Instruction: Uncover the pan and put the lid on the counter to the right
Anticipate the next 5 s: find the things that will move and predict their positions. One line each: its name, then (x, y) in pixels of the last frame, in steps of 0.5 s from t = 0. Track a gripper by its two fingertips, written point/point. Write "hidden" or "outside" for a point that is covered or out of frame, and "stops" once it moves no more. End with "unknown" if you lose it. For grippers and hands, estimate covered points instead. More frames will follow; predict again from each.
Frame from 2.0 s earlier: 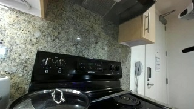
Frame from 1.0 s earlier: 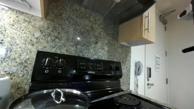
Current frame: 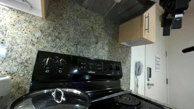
gripper: (165, 36)/(175, 29) (143, 29)/(151, 26) (133, 31)/(139, 29) (130, 34)/(136, 33) (106, 46)/(111, 49) (89, 52)/(91, 57) (82, 56)/(83, 61) (80, 61)/(80, 65) (79, 62)/(80, 65) (80, 79)/(80, 87) (76, 91)/(76, 102)

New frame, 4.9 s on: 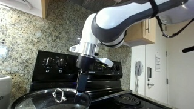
gripper: (77, 91)/(77, 101) (70, 86)/(65, 96) (65, 86)/(55, 96) (63, 88)/(53, 97) (63, 89)/(52, 97) (63, 88)/(50, 95) (63, 90)/(49, 96) (60, 93)/(51, 97) (58, 94)/(55, 95) stops

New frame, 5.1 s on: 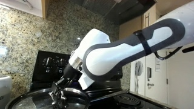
glass lid with metal handle: (50, 101) (52, 100) (48, 96) (47, 91) (44, 96) (41, 103) (47, 99) (57, 96) (71, 94) (82, 89) (92, 87)
gripper: (57, 93)/(55, 94) (59, 91)/(57, 92) (57, 86)/(55, 88) (55, 81)/(53, 82) (54, 88)/(51, 89) (50, 94)/(47, 96) (57, 88)/(54, 89) (66, 85)/(63, 86) (77, 85)/(75, 86) (85, 78)/(83, 79) (93, 78)/(92, 79)

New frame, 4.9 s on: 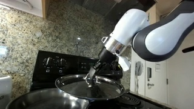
glass lid with metal handle: (90, 87) (98, 88) (98, 89) (99, 89) (99, 89) (99, 89) (100, 92) (100, 95) (97, 88) (95, 77) (98, 73)
gripper: (91, 78)/(89, 79) (98, 79)/(96, 80) (97, 81)/(96, 82) (99, 81)/(98, 82) (99, 81)/(98, 82) (99, 81)/(98, 82) (99, 82)/(98, 83) (99, 87)/(97, 88) (95, 81)/(94, 82) (95, 70)/(94, 71) (99, 67)/(97, 67)

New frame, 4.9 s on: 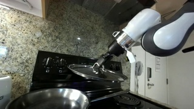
glass lid with metal handle: (97, 73) (102, 72) (108, 74) (116, 77) (124, 79) (127, 81) (129, 86) (133, 86) (135, 83) (138, 83) (142, 85)
gripper: (97, 67)/(96, 68) (102, 68)/(100, 68) (107, 70)/(106, 70) (115, 72)/(113, 72) (121, 74)/(120, 74) (123, 75)/(122, 76) (125, 80)/(124, 81) (129, 82)/(128, 82) (132, 79)/(131, 79) (136, 78)/(134, 78) (140, 81)/(138, 81)

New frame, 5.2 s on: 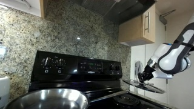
glass lid with metal handle: (143, 86) (146, 88) (148, 89) (152, 89) (155, 90) (155, 94) (154, 97) (153, 99) (153, 101) stops
gripper: (142, 82)/(140, 82) (144, 84)/(142, 84) (147, 86)/(145, 85) (151, 86)/(149, 86) (154, 86)/(152, 86) (154, 91)/(152, 90) (152, 92)/(151, 92) (152, 95)/(150, 95) (151, 98)/(149, 97) stops

